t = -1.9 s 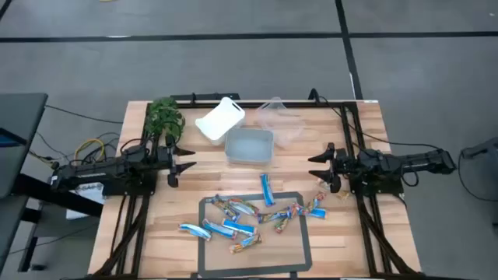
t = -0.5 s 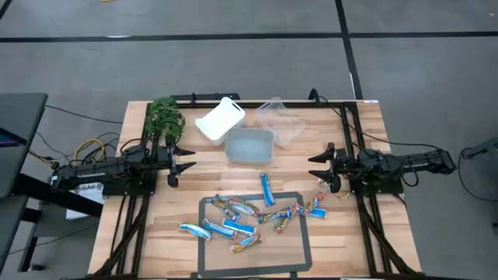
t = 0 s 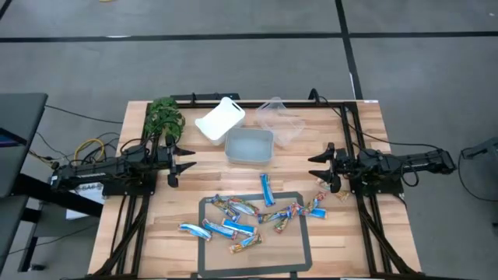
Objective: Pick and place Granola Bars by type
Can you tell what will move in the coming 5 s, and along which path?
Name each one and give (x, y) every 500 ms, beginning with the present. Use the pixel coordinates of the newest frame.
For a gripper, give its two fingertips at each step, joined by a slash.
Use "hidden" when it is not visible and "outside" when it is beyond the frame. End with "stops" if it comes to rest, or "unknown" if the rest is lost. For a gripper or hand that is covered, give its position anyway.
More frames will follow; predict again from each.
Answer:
silver-backed granola bar: (243, 206) (243, 206) (243, 206) (243, 206) (243, 206) (243, 206) (243, 206) (243, 206) (243, 206) (249, 200) (256, 193)
robot's left gripper: (196, 154)/(196, 162) (195, 152)/(195, 160) (209, 151)/(210, 160) (228, 165)/(227, 173) (233, 183)/(230, 190) (245, 202)/(241, 210) (247, 203)/(244, 210) (246, 202)/(243, 209) (246, 200)/(243, 208) (246, 206)/(245, 207) (259, 206)/(259, 206)

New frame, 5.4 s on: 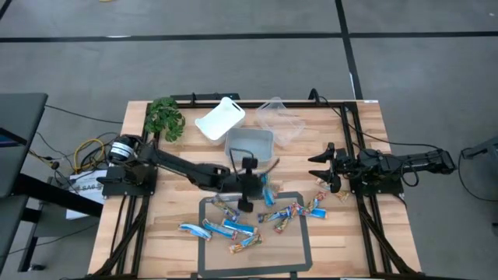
silver-backed granola bar: (262, 187) (252, 158) (247, 149) (249, 148) (251, 152) stops
robot's left gripper: (265, 182)/(265, 182) (251, 141)/(252, 142) (247, 148)/(247, 148) (248, 143)/(249, 148) (251, 147)/(252, 155) (249, 183)/(246, 190) (231, 219)/(227, 227) (218, 222)/(215, 230) (219, 226)/(216, 234) (219, 229)/(218, 232) (225, 233)/(224, 235)

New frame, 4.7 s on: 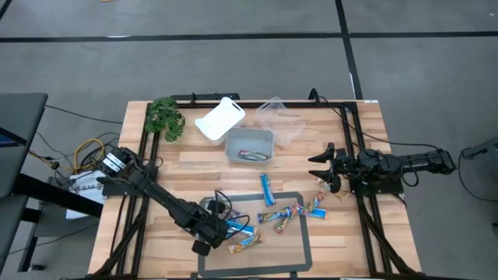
blue granola bar: (219, 229) (235, 220) (248, 189) (251, 160) (251, 145) stops
robot's left gripper: (219, 231)/(219, 232) (234, 226)/(234, 228) (252, 173)/(252, 174) (248, 142)/(249, 144) (250, 144)/(251, 147) (254, 146)/(254, 153) (257, 171)/(255, 179) (233, 201)/(229, 209) (225, 203)/(222, 211) (228, 206)/(224, 212) (229, 208)/(226, 212)

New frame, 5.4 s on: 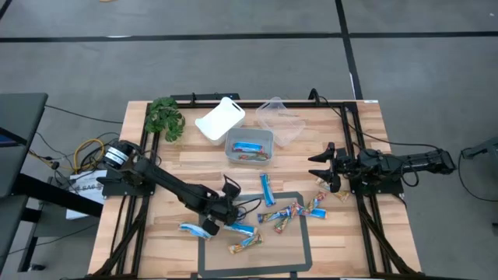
dark blue and brown granola bar: (228, 211) (226, 168) (223, 125) (224, 114) (223, 118) hidden (222, 119) stops
robot's left gripper: (232, 210)/(232, 211) (246, 169)/(246, 169) (231, 115)/(231, 116) (224, 114)/(224, 114) (218, 111)/(221, 116) (234, 128)/(236, 134) (245, 174)/(244, 181) (229, 222)/(224, 230) (241, 216)/(239, 224) (243, 223)/(240, 231) (239, 224)/(237, 231)

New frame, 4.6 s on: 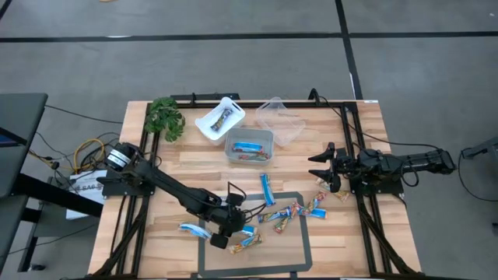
blue granola bar: (240, 227) (240, 228) (239, 229) (240, 229) (252, 227) (265, 215) (270, 193) (272, 147) (266, 115) (270, 103) (279, 107)
robot's left gripper: (241, 222)/(239, 230) (239, 224)/(237, 231) (239, 227)/(236, 234) (238, 229)/(237, 232) (248, 229)/(247, 231) (266, 212)/(265, 213) (270, 195)/(269, 196) (273, 140)/(273, 141) (260, 103)/(260, 104) (268, 101)/(268, 102) (277, 107)/(277, 108)

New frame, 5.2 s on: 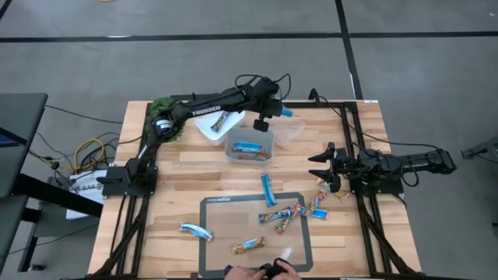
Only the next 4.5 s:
blue granola bar: (281, 110) (279, 114) (277, 117) stops
robot's left gripper: (277, 110)/(277, 111) (276, 111)/(275, 112) (276, 108)/(274, 113) (279, 111)/(278, 117) (282, 121)/(281, 127) (267, 145)/(266, 152) (233, 177)/(232, 183) (200, 208)/(199, 213) (192, 226)/(190, 231) (197, 226)/(195, 232)

